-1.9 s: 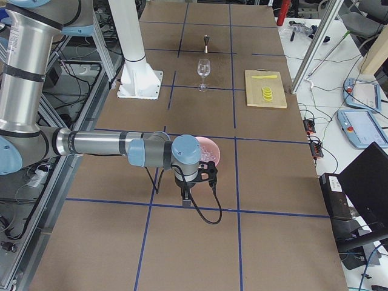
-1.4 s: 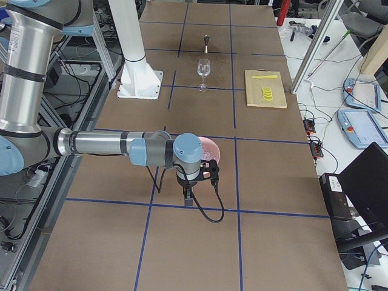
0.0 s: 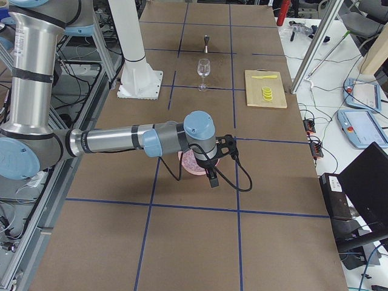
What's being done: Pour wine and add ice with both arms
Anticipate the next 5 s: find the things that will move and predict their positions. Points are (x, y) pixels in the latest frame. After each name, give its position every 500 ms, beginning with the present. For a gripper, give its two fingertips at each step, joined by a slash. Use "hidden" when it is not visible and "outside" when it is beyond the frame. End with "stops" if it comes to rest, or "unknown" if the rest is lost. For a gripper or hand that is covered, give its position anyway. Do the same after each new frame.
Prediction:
robot's left gripper: outside outside (226, 10)/(221, 14) (221, 19)/(217, 24) (215, 25)/(211, 32) (209, 33)/(206, 39) (208, 39)/(206, 46) (208, 44)/(205, 50) stops

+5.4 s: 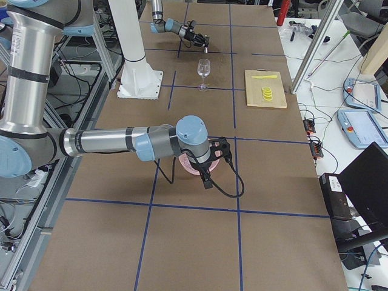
steel jigger: (207, 44) (207, 40) (207, 37) (207, 35) (207, 34) (207, 37) (206, 42) (206, 47) stops
robot's left gripper: (208, 46)/(207, 48) (208, 46)/(208, 47) (209, 42)/(208, 43) (209, 37)/(208, 38) (209, 37)/(208, 39) (209, 40)/(208, 42) (209, 47)/(207, 49) (209, 52)/(208, 54) (209, 54)/(208, 57) (208, 52)/(207, 55) (209, 49)/(208, 53)

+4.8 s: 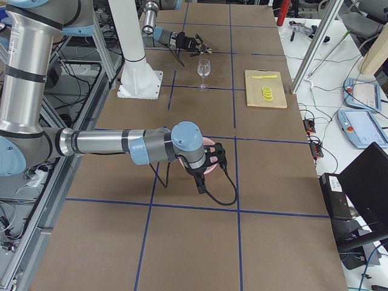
steel jigger: (204, 49) (204, 47) (204, 46) (205, 46) (205, 44) (206, 41) (207, 38) (206, 36) (205, 35) (201, 32) (197, 30)
robot's left gripper: (209, 50)/(208, 53) (209, 48)/(208, 51) (210, 46)/(209, 50) (210, 45)/(209, 48) (210, 44)/(210, 46) (210, 40)/(210, 43) (211, 36)/(211, 40) (211, 35)/(211, 39) (210, 34)/(210, 37) (209, 29)/(208, 33) (204, 29)/(203, 32)

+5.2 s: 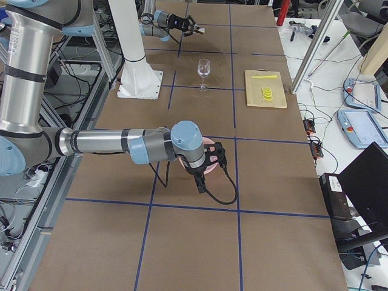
steel jigger: (195, 28) (193, 28) (192, 28) (191, 27) (193, 26) (203, 18) (214, 10) (224, 2) (231, 1) (238, 1) (239, 2)
robot's left gripper: (198, 31)/(198, 34) (191, 34)/(189, 36) (193, 32)/(191, 34) (194, 31)/(192, 32) (196, 30)/(196, 32) (203, 25)/(202, 27) (211, 15)/(211, 18) outside/(226, 3) outside (243, 1)/(241, 4) (237, 8)/(234, 10)

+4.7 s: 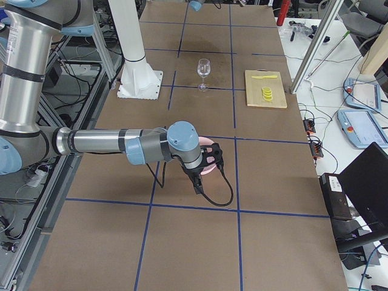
steel jigger: (240, 1) (238, 3) (237, 6) (233, 12) (228, 21) (223, 29) (219, 35) (215, 40) (213, 42) stops
robot's left gripper: (241, 3)/(239, 6) (236, 11)/(234, 12) (239, 10)/(237, 11) (235, 18)/(233, 19) (229, 27)/(228, 28) (224, 34)/(223, 35) (220, 41)/(218, 42) (216, 44)/(215, 45) (214, 46)/(213, 47) stops

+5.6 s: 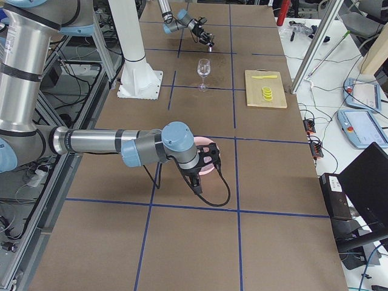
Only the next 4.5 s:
robot's left gripper: (213, 47)/(212, 49) (214, 46)/(211, 48) (214, 41)/(208, 45) (215, 34)/(209, 39) (222, 27)/(216, 33) (233, 12)/(227, 19) (231, 4)/(228, 11) outside/(223, 3) outside/(218, 2) outside/(218, 1)
robot's right gripper: (195, 169)/(199, 190) (195, 169)/(200, 190) (195, 169)/(200, 190) (196, 169)/(200, 190) (196, 169)/(200, 189) (196, 168)/(201, 189) (197, 168)/(201, 188) (200, 159)/(204, 179) (203, 141)/(206, 160) (205, 138)/(204, 155)

